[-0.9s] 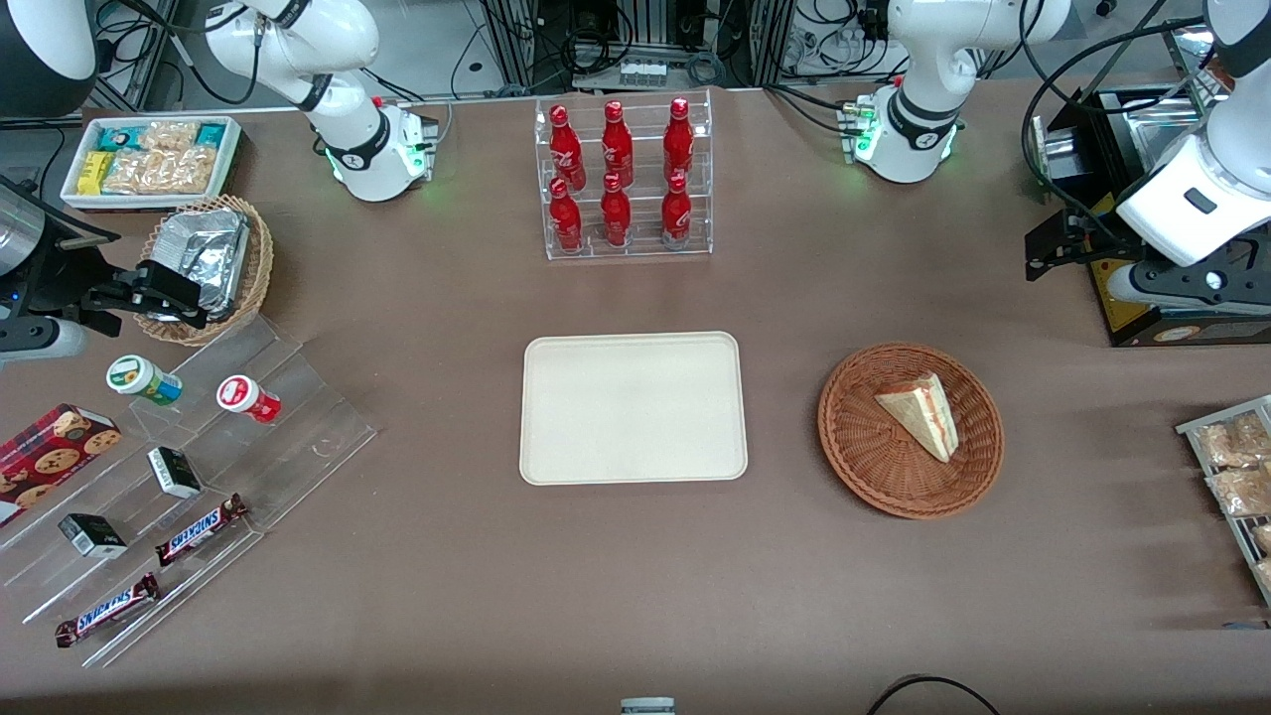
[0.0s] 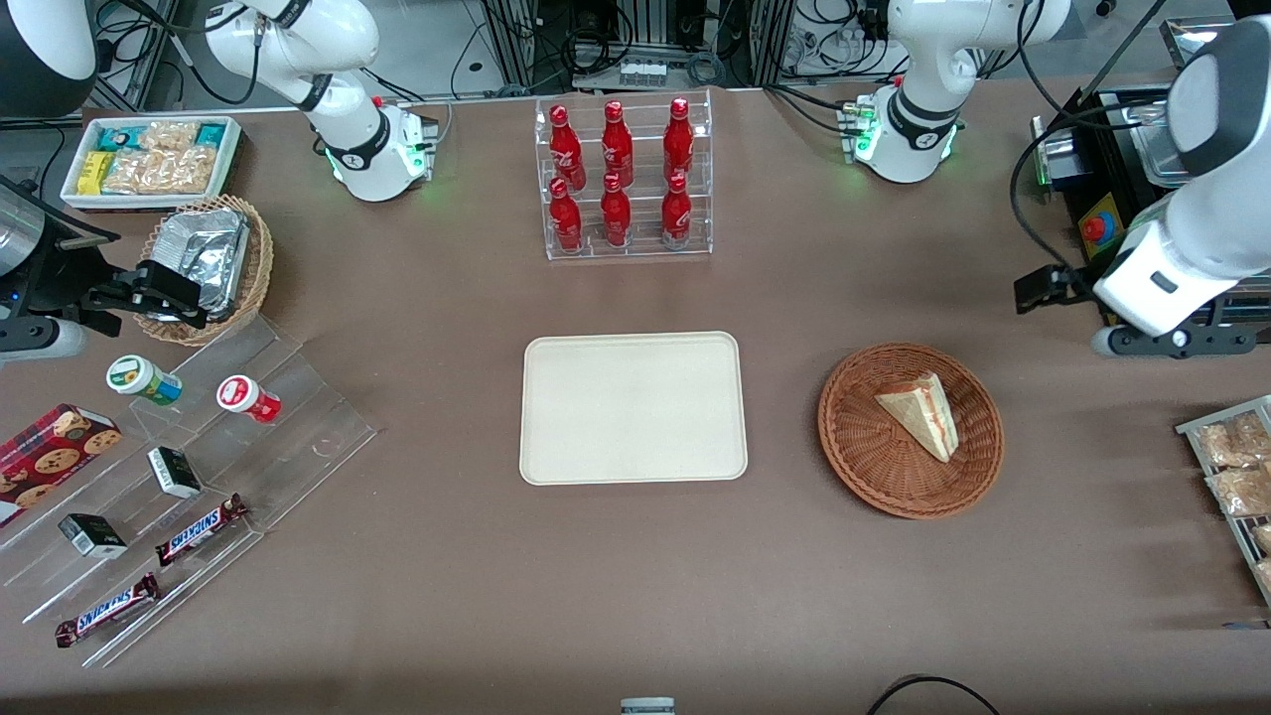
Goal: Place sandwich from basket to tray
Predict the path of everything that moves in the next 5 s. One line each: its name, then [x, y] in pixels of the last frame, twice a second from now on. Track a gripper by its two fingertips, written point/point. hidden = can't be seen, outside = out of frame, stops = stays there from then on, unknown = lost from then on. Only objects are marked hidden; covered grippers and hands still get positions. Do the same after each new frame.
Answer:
triangular sandwich: [919, 415] [919, 415] [919, 415] [919, 415] [919, 415] [919, 415] [919, 415] [911, 411] [889, 399] [866, 388] [805, 374]
gripper: [1021, 307]/[1096, 305] [965, 331]/[1025, 310] [937, 340]/[991, 316] [920, 376]/[967, 349] [914, 404]/[958, 377] [910, 413]/[947, 385] [919, 405]/[928, 397] [927, 403]/[933, 398] [954, 379]/[960, 376] [885, 357]/[892, 356] [801, 330]/[807, 330]

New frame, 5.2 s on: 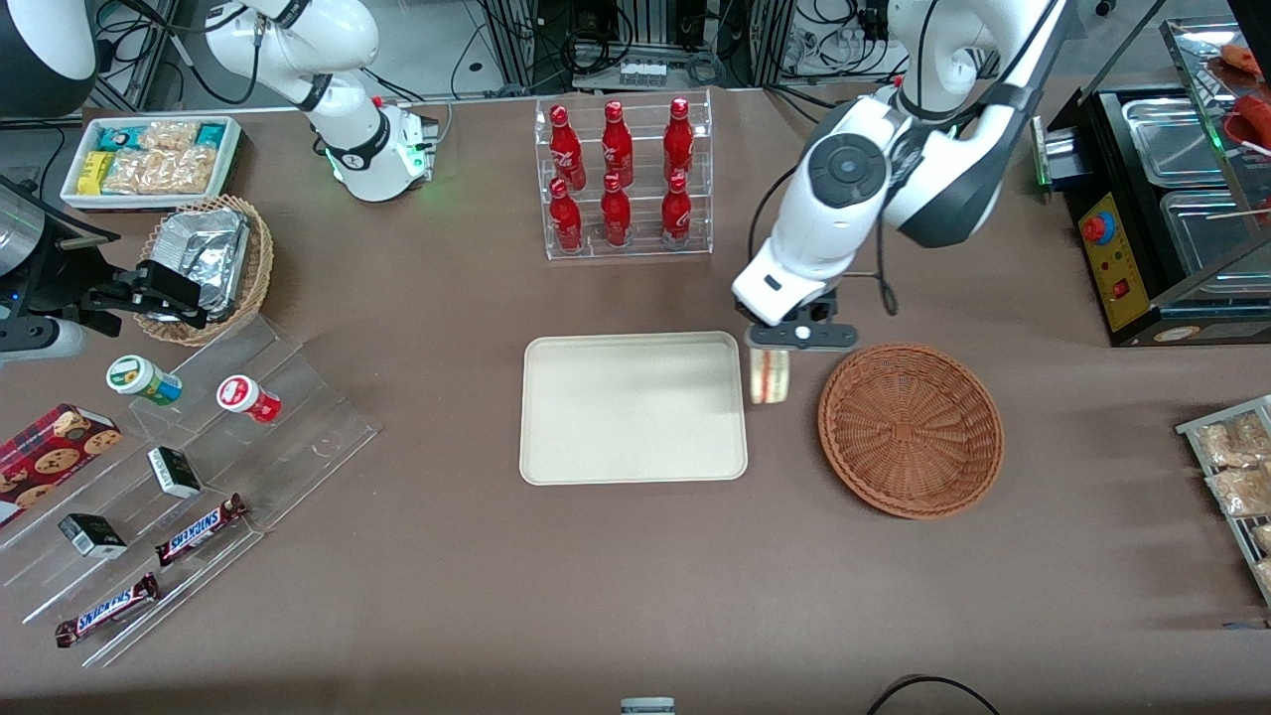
triangular sandwich: [769, 367] [719, 382] [689, 397] [683, 412] [679, 418] stops
gripper: [768, 330]/[774, 330] [720, 349]/[726, 349] [688, 363]/[694, 364] [685, 381]/[691, 381] [675, 396]/[681, 396] [666, 399]/[680, 399] [644, 395]/[694, 396] [653, 402]/[708, 399] [695, 395]/[756, 381] [762, 392]/[827, 365] [877, 375]/[948, 343]

